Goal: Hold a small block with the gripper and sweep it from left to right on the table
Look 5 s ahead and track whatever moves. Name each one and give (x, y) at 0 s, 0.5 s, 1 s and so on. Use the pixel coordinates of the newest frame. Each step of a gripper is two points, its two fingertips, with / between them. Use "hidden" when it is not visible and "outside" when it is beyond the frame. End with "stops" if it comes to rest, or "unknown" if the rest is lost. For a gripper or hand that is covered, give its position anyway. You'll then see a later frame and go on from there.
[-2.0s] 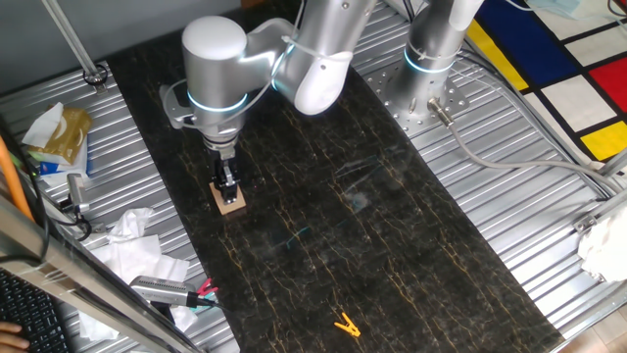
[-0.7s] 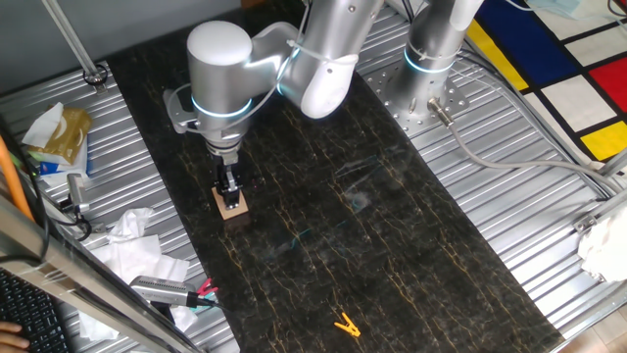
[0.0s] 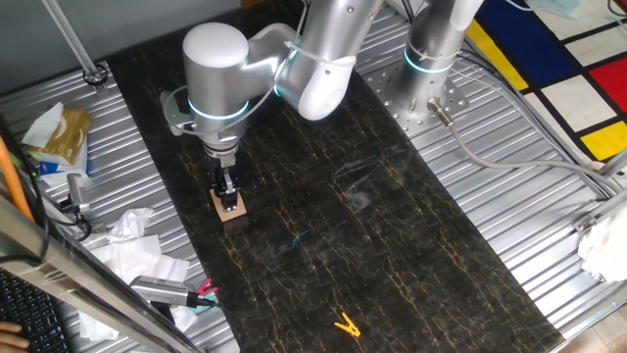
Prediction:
small wooden block: (228, 204) (228, 205) (228, 207) (228, 208) (229, 209) (229, 210) (230, 212) (231, 214) (230, 216) stops
gripper: (227, 209)/(219, 191) (226, 210)/(219, 192) (226, 212)/(219, 193) (227, 212)/(220, 194) (228, 214)/(221, 195) (228, 216)/(221, 197) (230, 217)/(222, 199) (230, 219)/(222, 200) (230, 220)/(222, 201) stops

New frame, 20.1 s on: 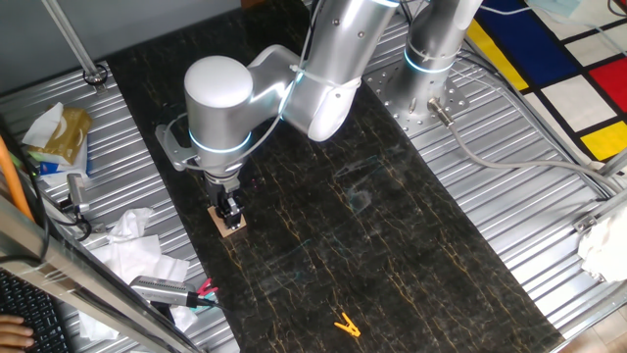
small wooden block: (227, 221) (227, 221) (227, 221) (227, 221) (228, 224) (229, 225) (230, 227) (231, 230) (233, 233) (233, 237) (234, 240)
gripper: (228, 226)/(217, 207) (228, 226)/(217, 208) (229, 226)/(217, 208) (229, 227)/(218, 208) (229, 229)/(218, 210) (230, 230)/(219, 212) (230, 233)/(220, 214) (232, 236)/(222, 217) (233, 240)/(223, 220) (234, 241)/(224, 222) (234, 246)/(225, 226)

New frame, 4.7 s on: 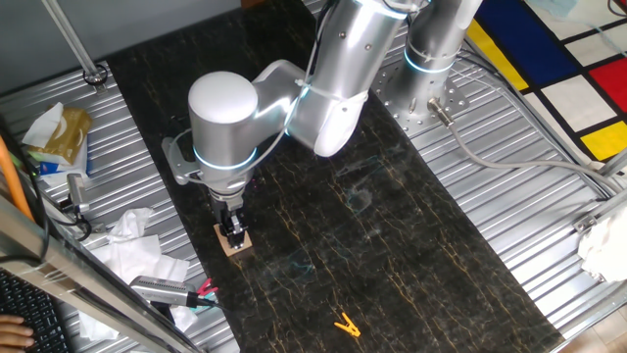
small wooden block: (233, 238) (234, 241) (235, 243) (236, 246) (237, 248) (238, 251) (239, 254) (240, 256) (241, 259) (243, 264) (244, 268)
white power strip: hidden hidden hidden hidden (573, 33) (562, 27) (551, 21) (547, 19) (535, 13) (515, 4) (511, 3)
gripper: (233, 244)/(224, 224) (234, 247)/(225, 227) (236, 250)/(227, 230) (237, 252)/(228, 231) (237, 254)/(228, 233) (238, 256)/(229, 235) (238, 260)/(230, 239) (240, 263)/(231, 242) (240, 266)/(232, 245) (241, 269)/(234, 248) (243, 274)/(236, 252)

